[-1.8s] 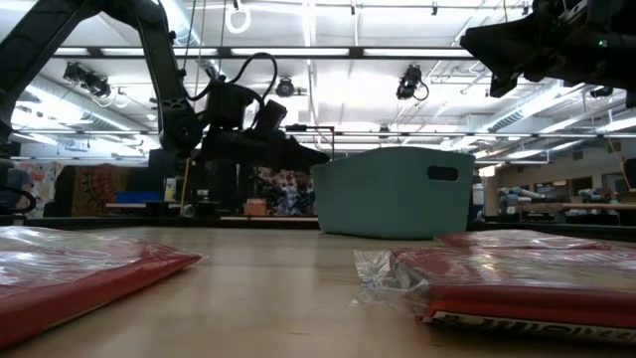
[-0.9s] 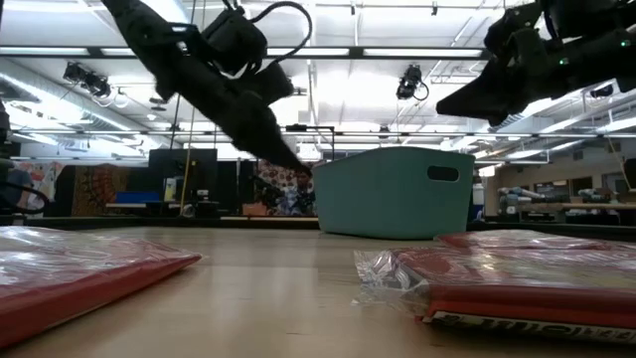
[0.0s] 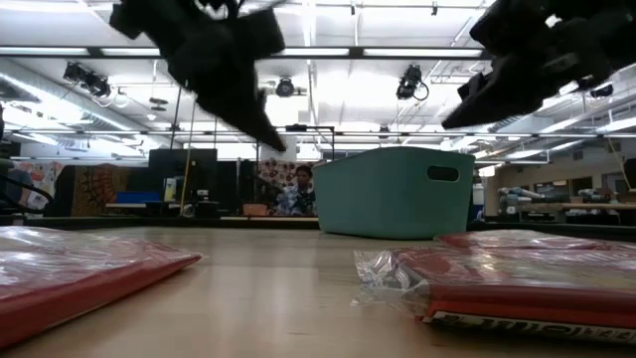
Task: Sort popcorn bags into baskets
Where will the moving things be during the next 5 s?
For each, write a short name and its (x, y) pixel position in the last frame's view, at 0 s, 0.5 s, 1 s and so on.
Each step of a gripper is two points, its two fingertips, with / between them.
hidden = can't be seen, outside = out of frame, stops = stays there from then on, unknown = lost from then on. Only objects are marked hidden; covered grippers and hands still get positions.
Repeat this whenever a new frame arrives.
red popcorn bag: (62, 273) (62, 273) (69, 272) (144, 260) (217, 251) (246, 248) (260, 248) (273, 229) (284, 187) (319, 116) (355, 99)
robot's left gripper: (283, 147)/(280, 144) (190, 137)/(170, 112) outside (158, 251)/(146, 255) (210, 194)/(194, 202) (197, 216)/(144, 249) (210, 234)/(172, 262) (197, 252)/(195, 253) (236, 171)/(235, 171) (278, 107)/(277, 107) (323, 83)/(323, 83)
robot's right gripper: (451, 125)/(445, 127) (446, 103)/(438, 107) (426, 87)/(419, 91) (416, 75)/(410, 78) (406, 58)/(400, 63) (402, 50)/(397, 55) (400, 44)/(395, 50) (403, 39)/(397, 46) (410, 53)/(405, 58) (422, 42)/(420, 45) (433, 21)/(431, 26)

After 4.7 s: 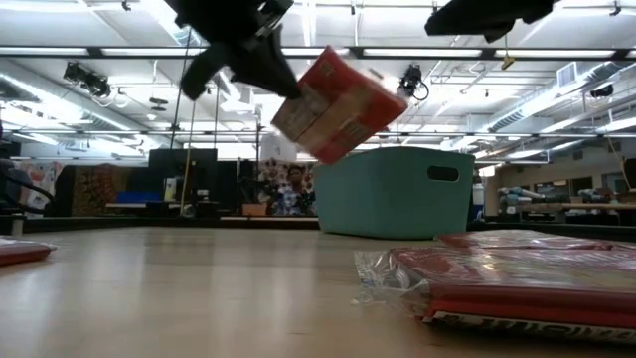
red popcorn bag: (338, 105) (366, 95) (378, 151) hidden hidden hidden hidden hidden hidden hidden hidden
red popcorn bag: (18, 251) (18, 251) (18, 251) (18, 251) (18, 251) (18, 251) (18, 251) (19, 251) (32, 249) (76, 242) (87, 241)
robot's left gripper: (301, 95)/(301, 95) (332, 90)/(332, 90) (349, 132)/(349, 132) (352, 136)/(348, 145) (334, 98)/(330, 103) (229, 119)/(219, 110) (13, 115)/outside outside outside (94, 222)/(83, 228) (70, 191)/(59, 198)
robot's right gripper: (430, 27)/(428, 31) (431, 16)/(429, 21) (428, 8)/(426, 14) (426, 4)/(425, 10) (428, 9)/(426, 14) (419, 33)/(415, 37) (399, 44)/(396, 45) (385, 38)/(382, 38) (381, 28)/(378, 29) (380, 24)/(377, 25) (381, 19)/(378, 22)

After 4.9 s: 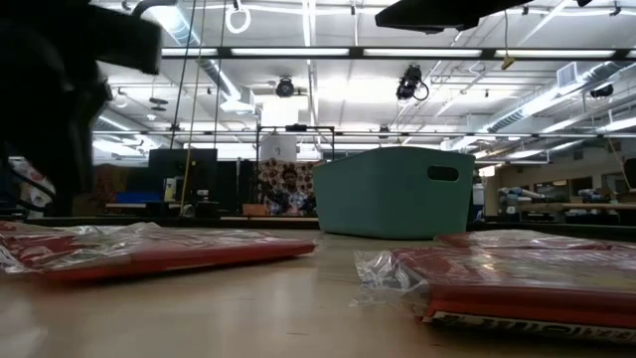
red popcorn bag: (79, 242) (115, 241) (186, 239) (219, 238) (217, 237) (258, 171) (294, 141) (325, 108) (342, 85) (364, 58) (386, 96)
red popcorn bag: (149, 254) (151, 254) (157, 254) (161, 255) stops
robot's left gripper: (86, 191)/(77, 197) outside (155, 226)/(137, 242) (166, 231)/(149, 247) (168, 234)/(168, 235) (226, 123)/(226, 123) (266, 92)/(266, 92) (288, 59)/(288, 59) (306, 37)/(306, 37) outside (261, 27)/(259, 23)
robot's right gripper: (381, 19)/(378, 21) (383, 22)/(380, 25) (389, 15)/(385, 19) (393, 6)/(389, 10) (393, 5)/(389, 10) (399, 11)/(394, 17) (362, 69)/(361, 73) (327, 54)/(330, 65) (326, 67)/(329, 72) (345, 34)/(346, 35) (372, 95)/(374, 95)

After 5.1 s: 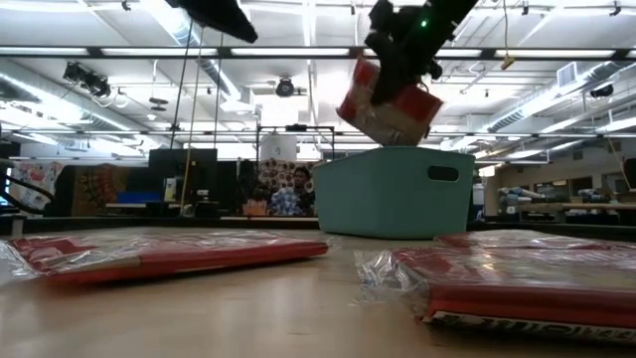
red popcorn bag: (390, 107) (387, 153) (378, 171) hidden hidden hidden hidden hidden hidden hidden hidden
red popcorn bag: (165, 256) (165, 256) (165, 256) (165, 256) (194, 252) (242, 247) (291, 242) (301, 241) (302, 241) (306, 230) (323, 175)
robot's left gripper: (255, 39)/(254, 36) (244, 44)/(242, 40) (244, 44)/(242, 40) (238, 63)/(233, 58) (216, 141)/(206, 137) (169, 242)/(153, 241) (288, 242)/(285, 248) (285, 207)/(280, 211) (264, 238)/(259, 242) (263, 253)/(257, 258) (256, 161)/(250, 163)
robot's right gripper: (373, 103)/(375, 103) (377, 156)/(379, 156) (356, 168)/(364, 170) (348, 120)/(359, 129) (343, 81)/(345, 93) (364, 88)/(357, 98) (393, 144)/(374, 144) (386, 149)/(365, 143) (346, 225)/(329, 203) (342, 245)/(328, 225) (340, 208)/(338, 207)

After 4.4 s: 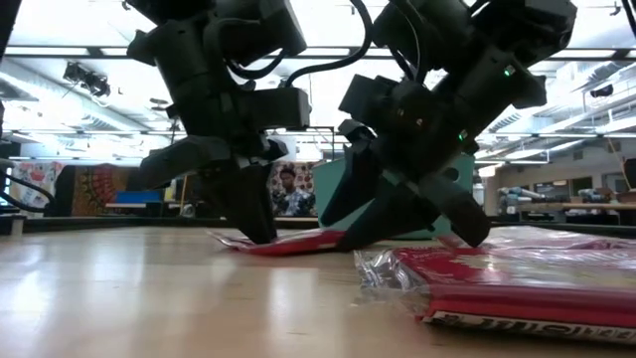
red popcorn bag: (303, 241) (320, 186) (336, 131) (358, 81) (370, 139) hidden hidden hidden hidden hidden hidden
robot's left gripper: (262, 253)/(256, 258) (259, 189)/(252, 193) (241, 89)/(236, 87) (243, 79)/(238, 75) (248, 82)/(244, 78) (250, 83)/(246, 80) (249, 83)/(245, 80) (247, 83)/(243, 79) (259, 79)/(255, 74) (309, 131)/(307, 132) (316, 166)/(314, 167)
robot's right gripper: (343, 246)/(327, 222) (340, 228)/(339, 228) (355, 128)/(355, 128) (368, 75)/(368, 75) (372, 140)/(372, 140) (365, 166)/(368, 165) (359, 144)/(366, 143) (393, 95)/(383, 100) (547, 208)/(524, 206) (591, 231)/(561, 218) (579, 236)/(548, 219)

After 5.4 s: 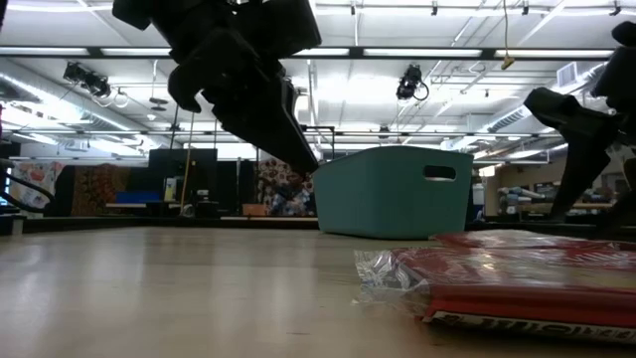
red popcorn bag: (524, 243) (521, 243) (474, 244) (474, 244) (474, 244) (458, 244) (446, 244) (438, 223) (415, 151) (389, 89) (388, 142)
robot's left gripper: (315, 168)/(313, 169) (315, 168)/(313, 169) (317, 166)/(316, 167) (358, 209)/(359, 212) (388, 229)/(391, 232) (395, 241)/(398, 245) (397, 242)/(400, 245) (376, 228)/(378, 231) (327, 106)/(327, 105) (292, 94)/(291, 93) (276, 94)/(274, 93)
robot's right gripper: (587, 236)/(554, 217) (594, 246)/(561, 227) (533, 226)/(506, 207) (532, 224)/(504, 204) (557, 249)/(524, 231) (530, 243)/(498, 224) (505, 264)/(478, 245) (479, 228)/(477, 227) (434, 126)/(434, 125) (383, 71)/(383, 71) (379, 119)/(379, 119)

